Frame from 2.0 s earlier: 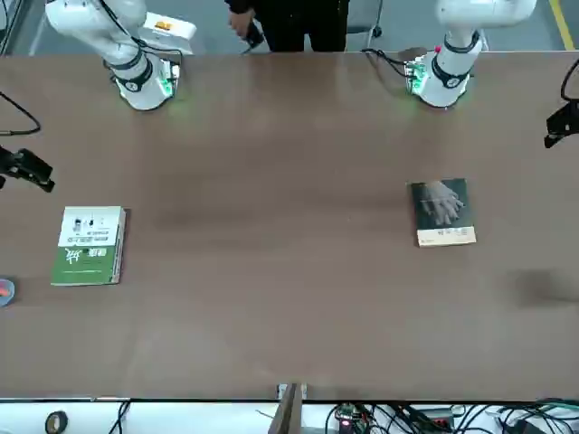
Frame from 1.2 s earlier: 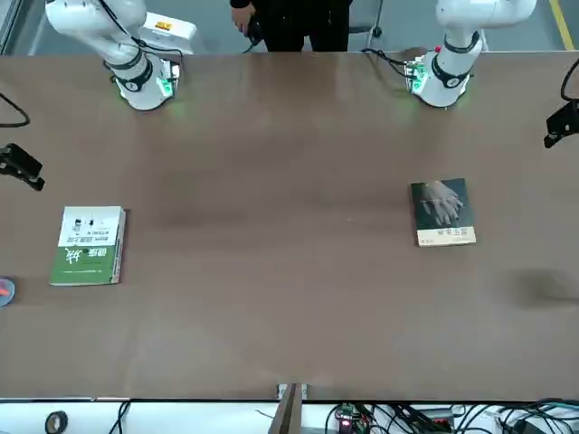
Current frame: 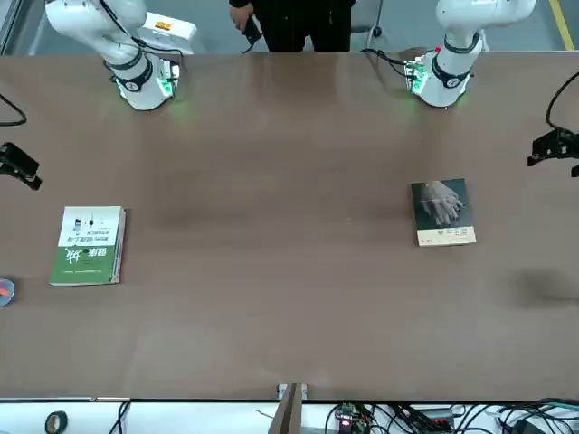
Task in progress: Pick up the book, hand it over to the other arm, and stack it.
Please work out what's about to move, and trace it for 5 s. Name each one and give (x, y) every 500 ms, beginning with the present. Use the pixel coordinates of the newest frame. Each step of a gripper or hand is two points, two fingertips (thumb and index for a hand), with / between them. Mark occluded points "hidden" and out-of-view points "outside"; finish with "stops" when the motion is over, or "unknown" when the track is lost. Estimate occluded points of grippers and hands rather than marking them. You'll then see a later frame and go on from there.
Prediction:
left gripper: (38, 187)/(0, 180) (38, 186)/(0, 180) (39, 186)/(0, 180) (40, 185)/(0, 179) (41, 184)/(0, 179) (42, 184)/(0, 179) (42, 184)/(0, 178) (45, 180)/(0, 175) (47, 175)/(0, 172) stops
right gripper: (529, 163)/(572, 174) (519, 176)/(556, 189) (508, 186)/(539, 199) (501, 194)/(526, 206) (491, 198)/(511, 210) (480, 200)/(497, 212) (471, 201)/(488, 213) (468, 202)/(483, 213) (464, 203)/(479, 214) (463, 203)/(476, 214) (461, 203)/(473, 215)
human hand: (248, 24)/(242, 32) (251, 26)/(245, 35) (254, 28)/(248, 37) (253, 27)/(248, 36) (252, 25)/(247, 33) (251, 24)/(245, 33) (251, 24)/(246, 32) (257, 23)/(252, 31) (262, 22)/(259, 29) (272, 20)/(265, 27) (305, 25)/(297, 33)

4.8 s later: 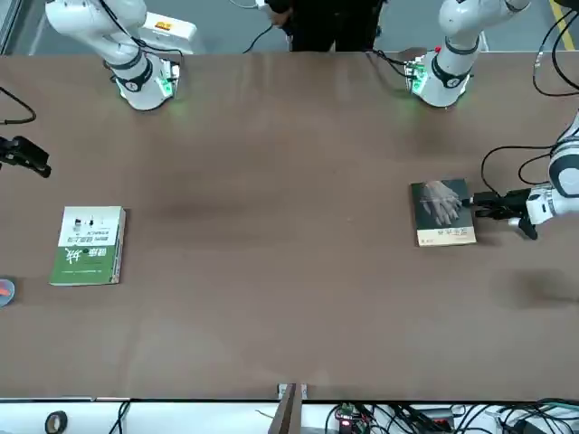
right gripper: (462, 203)/(475, 214) (459, 203)/(470, 215) (457, 203)/(468, 215) (455, 204)/(466, 215) (453, 204)/(465, 216) (453, 205)/(462, 216) (452, 206)/(460, 216) (452, 207)/(457, 215) stops
human hand: (286, 20)/(279, 27) (333, 33)/(326, 42) (367, 36)/(368, 46) (403, 38)/(409, 48) (442, 37)/(439, 45) (473, 33)/(472, 41) (503, 29)/(506, 37) outside outside outside outside

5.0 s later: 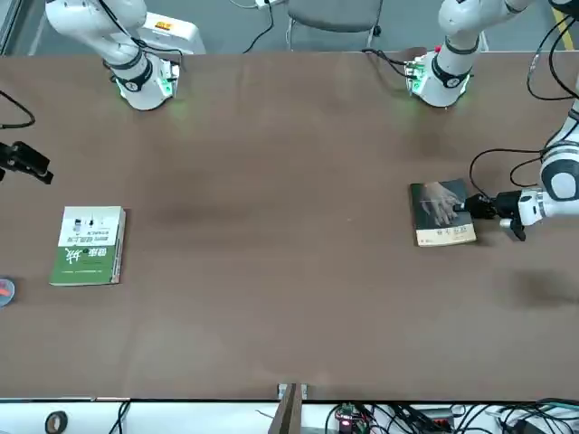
dark book with hands on cover: (442, 212) (444, 211) (448, 210) (453, 203) (442, 199) (407, 195) (367, 189) (329, 189) (287, 189) (253, 183) (224, 176)
left gripper: (50, 181)/(3, 178) (50, 181)/(3, 178) (50, 181)/(3, 178) (50, 181)/(3, 178) (50, 181)/(3, 178) (55, 180)/(8, 178) (61, 179)/(15, 178) (74, 173)/(34, 176) (89, 170)/(63, 175) (106, 173)/(96, 183) (117, 171)/(120, 187)
right gripper: (452, 208)/(455, 213) (455, 206)/(458, 211) (460, 203)/(463, 209) (467, 197)/(469, 202) (458, 193)/(459, 198) (424, 189)/(426, 193) (385, 184)/(387, 188) (348, 182)/(349, 187) (305, 181)/(307, 186) (270, 176)/(273, 180) (241, 169)/(244, 174)

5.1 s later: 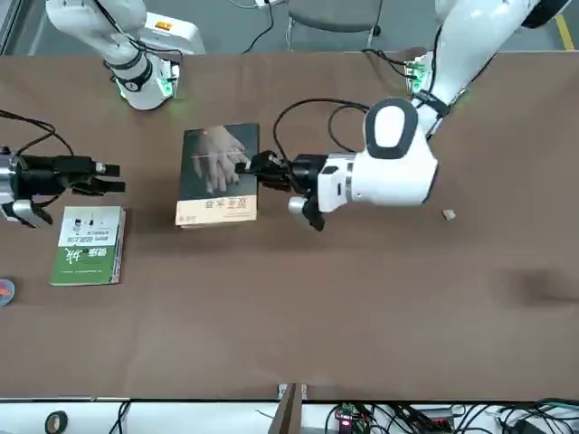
dark book with hands on cover: (218, 175) (197, 172) (187, 170) (173, 165) (171, 166) (170, 167) (171, 168) (171, 169) (172, 170) (172, 171) (166, 170)
left gripper: (119, 171)/(125, 187) (128, 170)/(139, 186) (121, 161)/(138, 178) (127, 161)/(141, 177) (128, 156)/(142, 173) (131, 153)/(144, 170) (143, 152)/(147, 168) (154, 151)/(151, 166) (161, 152)/(156, 162) (164, 154)/(160, 161) (158, 155)/(155, 160)
right gripper: (235, 168)/(238, 173) (214, 164)/(216, 168) (202, 162)/(204, 166) (186, 156)/(189, 161) (185, 157)/(188, 162) (184, 158)/(186, 163) (184, 159)/(186, 164) (184, 160)/(186, 164) stops

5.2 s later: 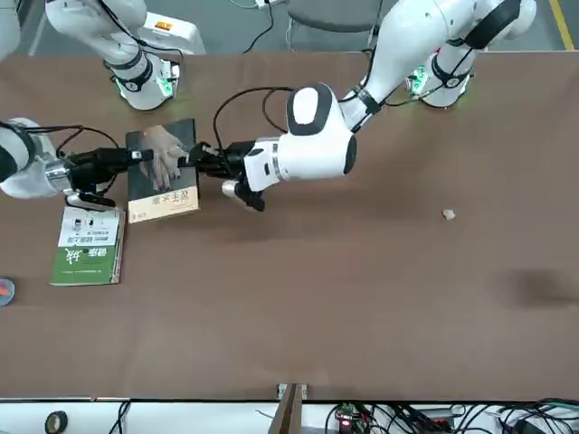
dark book with hands on cover: (162, 170) (118, 180) (91, 184) (82, 186) (75, 189) (70, 196) (64, 205) (61, 215) (63, 222) (58, 228) (61, 233)
left gripper: (153, 155)/(150, 160) (108, 161)/(106, 166) (83, 165)/(81, 170) (75, 167)/(73, 172) (67, 172)/(65, 177) (60, 180)/(58, 185) (55, 189)/(53, 194) (54, 199)/(52, 203) (57, 206)/(55, 210) (54, 213)/(52, 217) (57, 218)/(55, 222)
right gripper: (177, 162)/(185, 170) (175, 162)/(188, 174) (177, 163)/(199, 179) (211, 181)/(239, 200) (288, 209)/(317, 225) (367, 220)/(398, 232) (432, 227)/(465, 236) (469, 222)/(506, 229) (484, 199)/(521, 205) (505, 178)/(545, 181) (506, 179)/(546, 182)

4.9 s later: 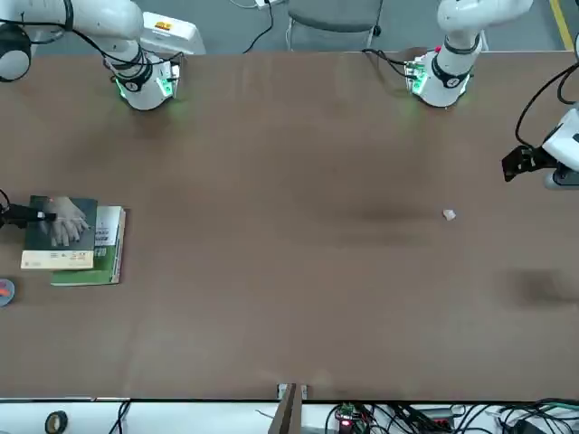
dark book with hands on cover: (61, 232) (64, 237) (65, 240) (67, 243) (69, 244) (71, 244) (73, 245) stops
left gripper: (56, 217)/(54, 222) (60, 221)/(58, 225) (62, 224)/(60, 228) (64, 226)/(62, 231) (66, 228)/(64, 232) (68, 228)/(66, 233) (71, 230)/(69, 234) stops
right gripper: (507, 179)/(546, 182) (502, 178)/(542, 181) (504, 177)/(544, 180) (508, 176)/(548, 178) (514, 166)/(557, 166) (521, 153)/(567, 152) (526, 145)/(574, 143) (525, 145)/(573, 143) (527, 146)/(575, 145) (530, 150)/(577, 148) (531, 151)/(577, 149)

